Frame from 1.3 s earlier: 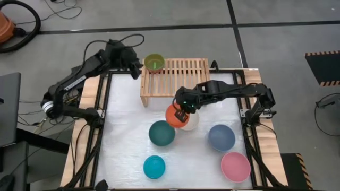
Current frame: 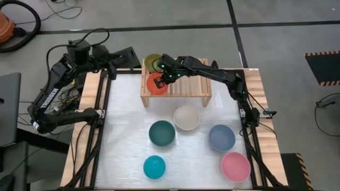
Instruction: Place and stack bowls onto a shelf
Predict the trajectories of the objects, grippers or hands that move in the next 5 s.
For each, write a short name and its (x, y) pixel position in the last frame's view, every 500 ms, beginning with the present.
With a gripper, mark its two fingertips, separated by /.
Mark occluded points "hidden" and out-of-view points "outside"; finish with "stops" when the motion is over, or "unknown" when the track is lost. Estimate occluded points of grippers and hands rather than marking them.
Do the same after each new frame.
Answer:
turquoise translucent bowl: (154, 167) (154, 167) (154, 167) (154, 167) (154, 167) (156, 166) (160, 161) (161, 162) (161, 163) (162, 167) (161, 164)
robot's left gripper: (119, 55)/(124, 61) (119, 55)/(123, 60) (118, 55)/(123, 60) (120, 60)/(123, 65) (122, 66)/(124, 71) stops
robot's right gripper: (163, 81)/(163, 81) (158, 82)/(158, 82) (158, 77)/(162, 75) (169, 111)/(171, 107) (164, 149)/(168, 142) (158, 166)/(164, 160) (163, 160)/(169, 155) (167, 158)/(173, 153) (167, 157)/(173, 152) (169, 162)/(172, 158) (169, 164)/(169, 164)

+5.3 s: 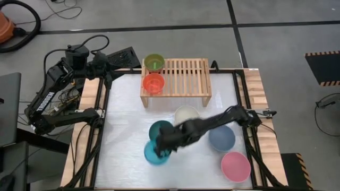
turquoise translucent bowl: (157, 152) (155, 110) (154, 76) (154, 78) (154, 81) (153, 81) (153, 82) (153, 82) (154, 82) (154, 82) (157, 87)
robot's left gripper: (121, 67)/(124, 73) (121, 67)/(123, 72) (120, 67)/(123, 72) (119, 66)/(123, 71) (119, 66)/(123, 71) (118, 65)/(122, 69) (115, 61)/(120, 64) stops
robot's right gripper: (165, 144)/(165, 144) (160, 87)/(161, 87) (162, 75)/(163, 75) (159, 75)/(160, 75) (159, 73)/(164, 72) (158, 69)/(159, 68) (159, 66)/(160, 66) (158, 72)/(159, 72) (161, 71)/(163, 69) (160, 79)/(165, 75) (162, 82)/(162, 81)

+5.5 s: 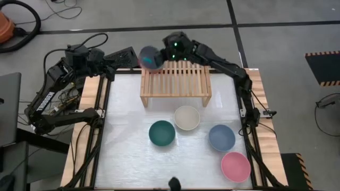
orange translucent bowl: (151, 60) (158, 47) (157, 54) (157, 55) (156, 57) (156, 58) (157, 60) stops
turquoise translucent bowl: (151, 58) (158, 45) (158, 52) (157, 53) (157, 54) (156, 56) (157, 58) stops
robot's right gripper: (156, 53)/(156, 53) (164, 43)/(165, 43) (164, 48)/(164, 48) (163, 46)/(163, 46) (160, 52)/(160, 52) (162, 51)/(162, 51) (160, 52)/(163, 50) (158, 40)/(160, 39) (158, 49)/(158, 49) (172, 53)/(173, 52) (201, 91)/(206, 86)

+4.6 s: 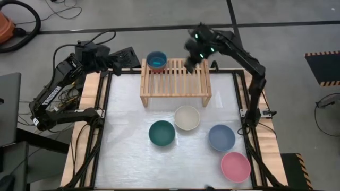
slate blue bowl: (222, 138) (222, 138) (222, 138) (221, 138) (219, 138) (218, 115) (209, 82) (202, 70) (200, 73) (197, 76) (195, 77)
robot's left gripper: (118, 57)/(124, 60) (122, 60)/(126, 64) stops
robot's right gripper: (183, 65)/(184, 64) (206, 99)/(212, 94) (212, 127)/(220, 124) (208, 141)/(215, 138) (208, 146)/(209, 144) (207, 127)/(208, 127) (201, 83)/(202, 83) (198, 90)/(198, 90) stops

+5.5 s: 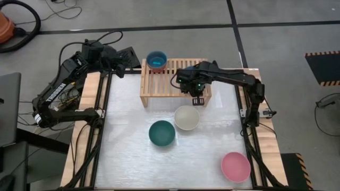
pink bowl: (236, 167) (236, 167) (236, 167) (236, 167) (236, 167) (236, 167) (232, 161) (218, 133) (205, 91) (200, 72) (194, 73)
robot's right gripper: (196, 94)/(196, 91) (194, 94)/(194, 86) (194, 95)/(199, 89) (212, 139)/(219, 135) (217, 162)/(226, 161) (220, 167)/(229, 166) (223, 167)/(223, 167) (209, 143)/(209, 143) (201, 98)/(201, 97) (197, 83)/(197, 83) (196, 87)/(196, 86)

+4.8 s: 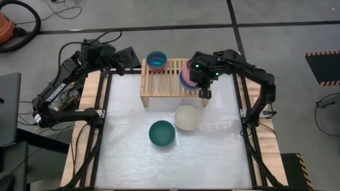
robot's right gripper: (197, 87)/(197, 86) (196, 86)/(196, 86) (195, 87)/(195, 87) (195, 87)/(195, 85) (196, 87)/(196, 80) (196, 71)/(198, 66) (187, 79)/(187, 79) (186, 70)/(186, 70) (183, 75)/(183, 75) (181, 69)/(181, 69) (183, 72)/(183, 72)

